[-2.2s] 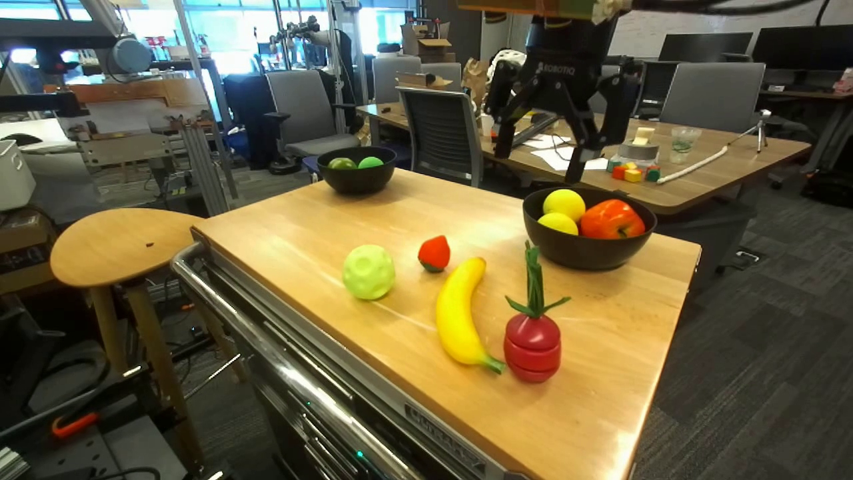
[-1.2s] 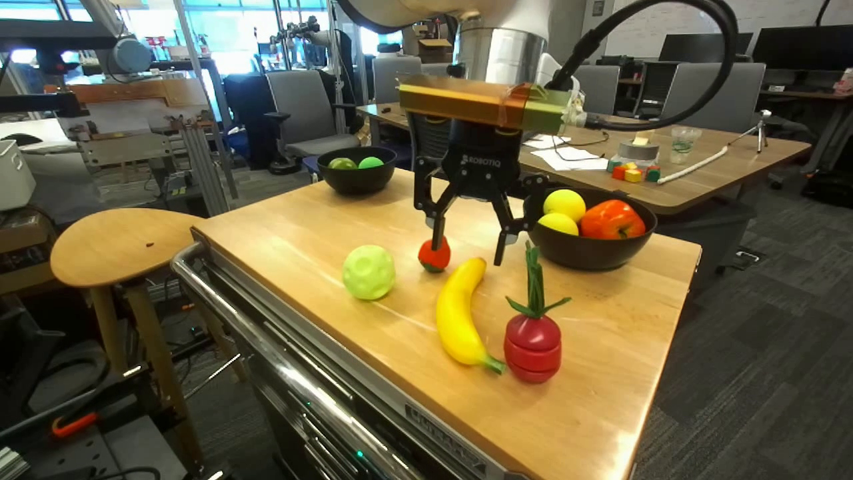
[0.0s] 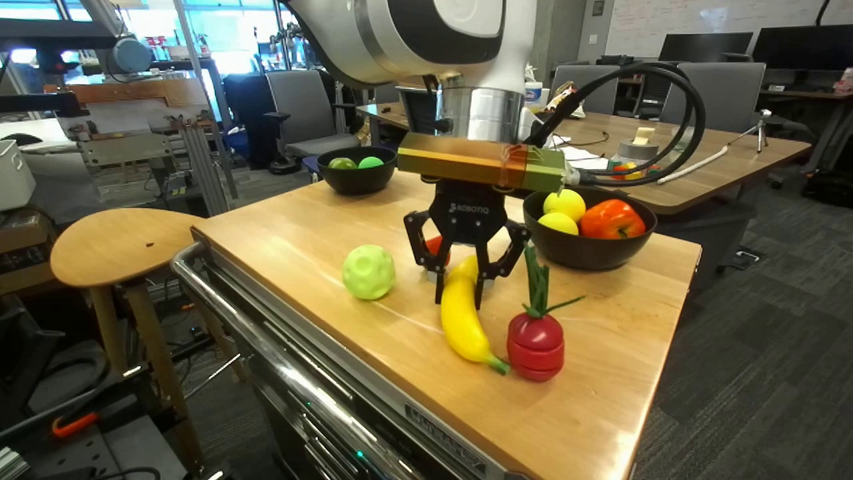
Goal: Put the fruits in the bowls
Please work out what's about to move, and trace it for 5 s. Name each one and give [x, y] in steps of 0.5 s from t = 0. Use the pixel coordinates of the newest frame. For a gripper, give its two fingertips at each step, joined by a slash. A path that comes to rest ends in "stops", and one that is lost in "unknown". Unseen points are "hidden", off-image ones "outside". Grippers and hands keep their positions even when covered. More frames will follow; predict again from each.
yellow banana: [462, 315] [417, 208] [364, 127] [358, 120] [368, 139] [367, 148] stops
small red strawberry: [435, 252] [419, 261] [422, 250] [422, 252] [424, 259] stops
gripper: [475, 308]/[443, 303] [429, 209]/[401, 206] [369, 122]/[345, 121] [358, 116]/[339, 116] [368, 135]/[351, 135] [374, 137]/[340, 136] [402, 100]/[357, 95] [460, 117]/[402, 105] [453, 199]/[399, 171] [452, 234]/[406, 211] [453, 254]/[411, 235]

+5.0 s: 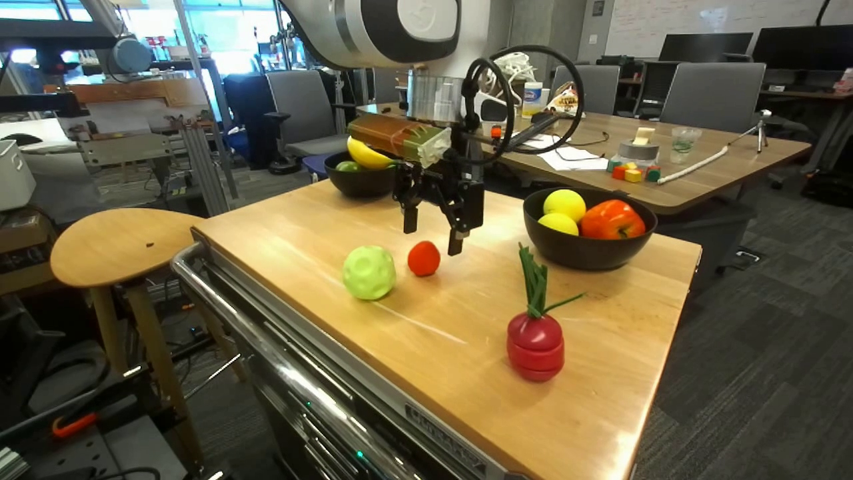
small red strawberry: [424, 259] [422, 259] [400, 224] [372, 149] [362, 141] [359, 147] hidden hidden hidden hidden hidden
gripper: [453, 254]/[411, 235] [438, 267]/[401, 249] [418, 254]/[399, 244] [387, 155]/[365, 149] [370, 143]/[348, 136] [377, 157]/[349, 148] [396, 142]/[354, 130] [443, 157]/[398, 144] [427, 233]/[381, 212] [410, 272]/[361, 253] [398, 267]/[342, 256]

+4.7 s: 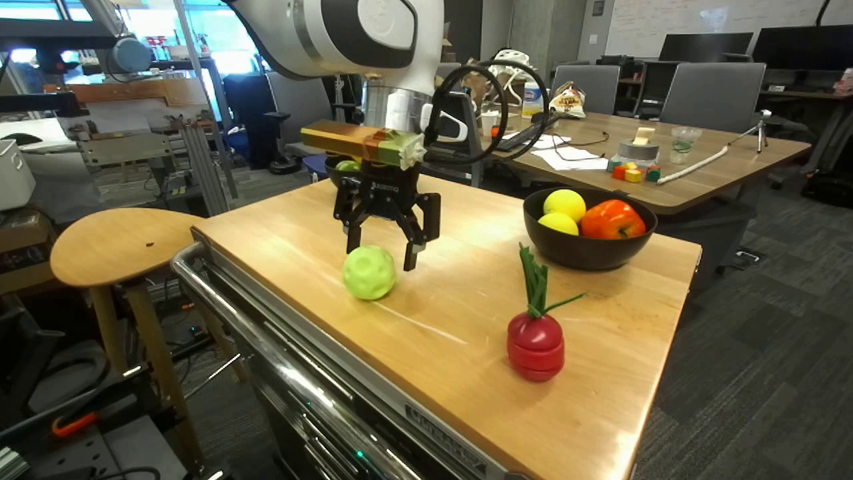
light green pear: [369, 272] [365, 274] [363, 269] [444, 138] [535, 137] [585, 164] [567, 173] [555, 184] [548, 192] stops
gripper: [408, 270]/[355, 256] [393, 273]/[344, 266] [384, 269]/[355, 266] [445, 121]/[424, 121] [551, 136]/[530, 135] [595, 169]/[578, 168] [588, 169]/[559, 167] [602, 172]/[539, 169] [571, 173]/[500, 163] [565, 195]/[491, 181] [593, 288]/[504, 269]

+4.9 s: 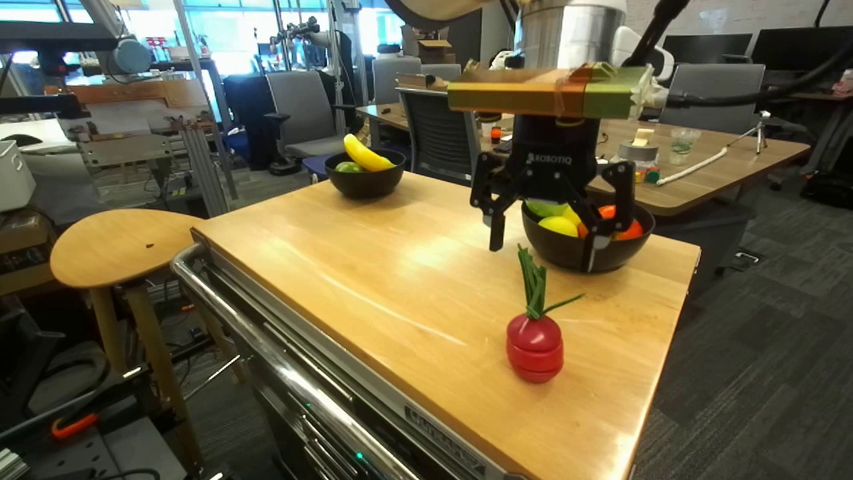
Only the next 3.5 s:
red toy onion with green leaves: [536, 333] [536, 333] [538, 303] [543, 227] [548, 151] [573, 180] [601, 237] [602, 236]
gripper: [584, 269]/[500, 251] [600, 314]/[502, 294] [571, 337]/[510, 323] [533, 311]/[528, 310] [541, 150]/[537, 150] [575, 141]/[571, 141] [597, 180]/[571, 174] [608, 74]/[507, 65]

